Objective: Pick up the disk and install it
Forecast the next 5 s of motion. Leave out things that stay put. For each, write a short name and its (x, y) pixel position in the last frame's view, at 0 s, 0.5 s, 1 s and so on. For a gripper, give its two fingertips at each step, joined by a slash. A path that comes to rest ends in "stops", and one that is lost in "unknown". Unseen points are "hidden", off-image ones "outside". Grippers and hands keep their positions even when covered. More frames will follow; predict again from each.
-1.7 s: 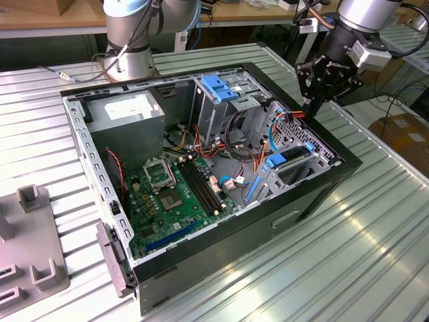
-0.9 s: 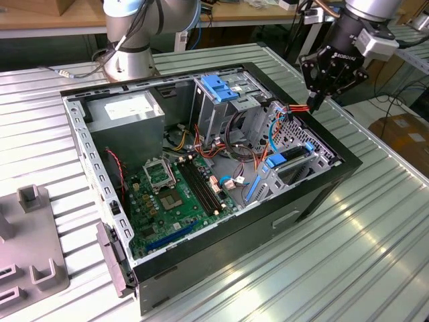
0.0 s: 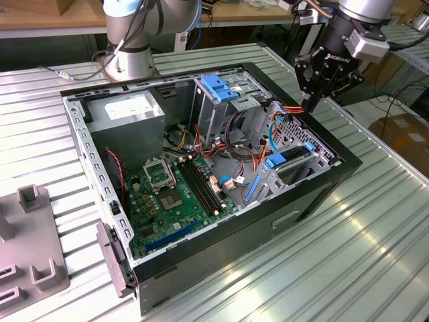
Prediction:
gripper: (305, 107)/(309, 107) (304, 108)/(308, 109) (304, 109)/(307, 110) (302, 111)/(305, 112) (302, 111)/(305, 112) (301, 111)/(305, 113) (302, 112)/(305, 113) (301, 112)/(305, 114) (297, 115)/(300, 116) stops

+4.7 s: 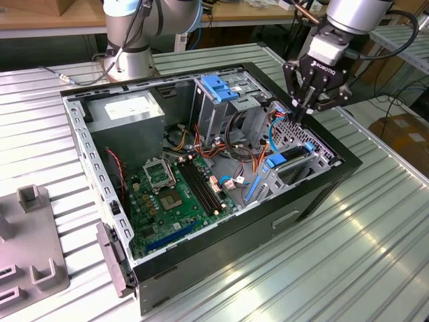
multicolored SATA power cable: (275, 118) (274, 118) (274, 119) (274, 119) (276, 122) (277, 124) (276, 127) (276, 129) (276, 131) stops
gripper: (296, 116)/(299, 118) (296, 117)/(299, 119) (295, 117)/(298, 119) (295, 118)/(298, 120) (297, 120)/(300, 122) (299, 124)/(302, 127) (298, 126)/(301, 128) (298, 132)/(301, 134) (302, 137)/(304, 140) (299, 139)/(301, 141) (298, 140)/(301, 142)

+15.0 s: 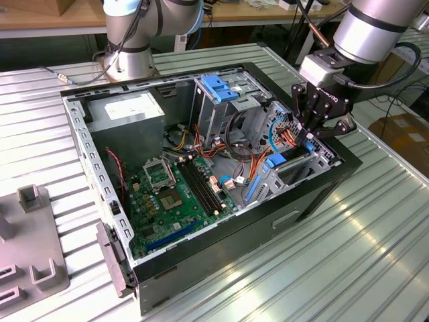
gripper: (301, 141)/(301, 141) (301, 141)/(301, 141) (309, 129)/(309, 129) (305, 123)/(305, 123) (301, 117)/(301, 117) (292, 108)/(292, 108) (289, 107)/(289, 107) (293, 111)/(293, 111) (289, 109)/(295, 112) (289, 110)/(298, 115) (285, 110)/(294, 115)

